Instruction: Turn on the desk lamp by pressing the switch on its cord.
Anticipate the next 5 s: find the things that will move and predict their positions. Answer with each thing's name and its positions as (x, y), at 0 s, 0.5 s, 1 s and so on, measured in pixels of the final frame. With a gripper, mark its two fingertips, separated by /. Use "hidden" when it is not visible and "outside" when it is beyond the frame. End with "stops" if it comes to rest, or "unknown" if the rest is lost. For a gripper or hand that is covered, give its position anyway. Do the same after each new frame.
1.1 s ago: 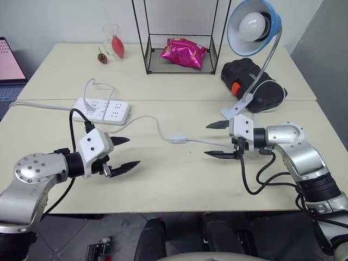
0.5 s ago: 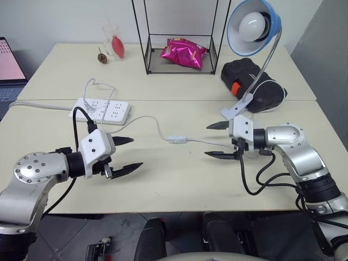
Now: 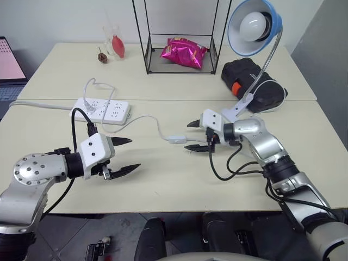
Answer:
white inline cord switch: (177, 140) (176, 140) (175, 140) (174, 140) (173, 141) (171, 142) (170, 144) (169, 146) (169, 144) (172, 139) (173, 139)
left gripper: (133, 141)/(141, 164) (137, 138)/(145, 161) (144, 136)/(151, 159) (156, 133)/(162, 156) (162, 136)/(166, 152) (168, 139)/(170, 148) (169, 140)/(171, 150) (169, 137)/(171, 155) (162, 140)/(164, 165) (147, 145)/(152, 172) (134, 139)/(143, 164)
right gripper: (186, 126)/(184, 147) (184, 130)/(182, 146) (182, 133)/(181, 145) (180, 137)/(179, 144) (179, 138)/(178, 145) (178, 139)/(176, 146) (177, 141)/(176, 148) (176, 142)/(174, 150) (176, 141)/(175, 148) (181, 134)/(180, 144) (193, 126)/(195, 150)

